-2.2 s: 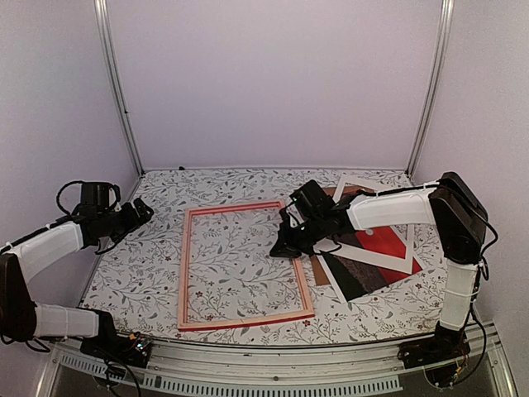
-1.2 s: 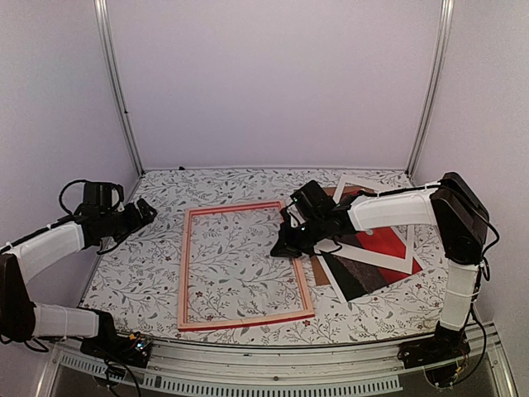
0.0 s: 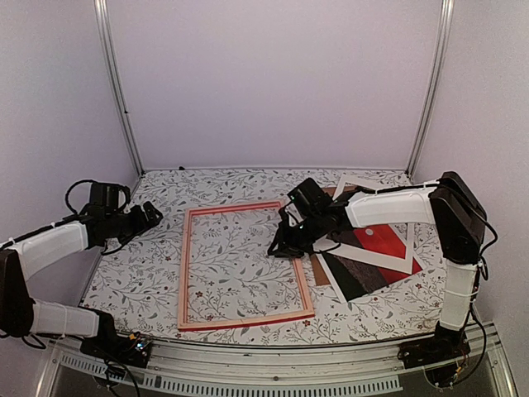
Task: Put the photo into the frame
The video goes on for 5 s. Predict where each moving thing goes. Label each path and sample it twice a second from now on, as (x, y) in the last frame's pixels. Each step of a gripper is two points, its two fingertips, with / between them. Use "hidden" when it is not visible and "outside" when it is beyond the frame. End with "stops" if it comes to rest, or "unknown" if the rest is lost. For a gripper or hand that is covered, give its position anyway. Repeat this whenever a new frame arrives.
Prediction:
robot's left gripper: (141, 232)/(163, 216) (146, 233)/(168, 218) (150, 233)/(174, 219) (164, 237)/(188, 224) (175, 227)/(196, 216) (183, 220)/(204, 209) (177, 219)/(199, 208) (173, 219)/(196, 208) stops
robot's right gripper: (268, 254)/(275, 256) (267, 255)/(277, 259) (265, 256)/(275, 260) (264, 259)/(275, 263) (270, 259)/(282, 263) (274, 260)/(277, 262) (268, 248)/(269, 248) (265, 239)/(265, 240) stops

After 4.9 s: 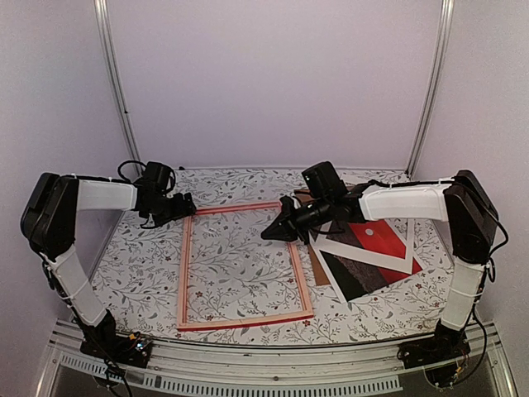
robot's left gripper: (172, 221)/(196, 210) (172, 219)/(196, 209) (171, 219)/(196, 209) (171, 219)/(195, 209) (171, 219)/(196, 209) (171, 219)/(196, 209) (172, 220)/(196, 210) (172, 221)/(196, 211) (172, 221)/(196, 211) (171, 228)/(195, 218) (171, 235)/(194, 223)
robot's right gripper: (263, 236)/(264, 236) (264, 237)/(264, 238) (262, 239)/(262, 240) (262, 242)/(264, 244) (261, 243)/(267, 249) (259, 245)/(268, 252) (261, 246)/(262, 247) (257, 243)/(257, 243) (253, 237)/(253, 237) (249, 234)/(250, 234) (247, 231)/(247, 232)

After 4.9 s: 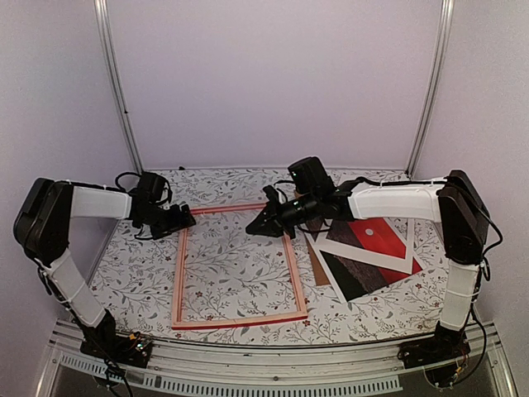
clear plastic sheet: (229, 249) (227, 247) (226, 246) (221, 240) (214, 232) (206, 223) (190, 207) (221, 253) (232, 263) stops
robot's left gripper: (172, 234)/(195, 223) (168, 234)/(190, 220) (167, 234)/(188, 220) (165, 231)/(186, 216) (164, 231)/(185, 216) (156, 224)/(176, 207) (143, 221)/(160, 201) (140, 220)/(157, 200) (140, 222)/(157, 202) (144, 222)/(162, 203) (145, 223)/(163, 204)
robot's right gripper: (247, 232)/(247, 232) (244, 229)/(245, 230) (242, 225)/(242, 226) (239, 226)/(239, 226) (232, 216)/(233, 217) (223, 202)/(223, 202) (211, 195)/(211, 196) (246, 247)/(246, 247) (256, 258)/(256, 258) (260, 258)/(260, 258) (263, 259)/(263, 259)

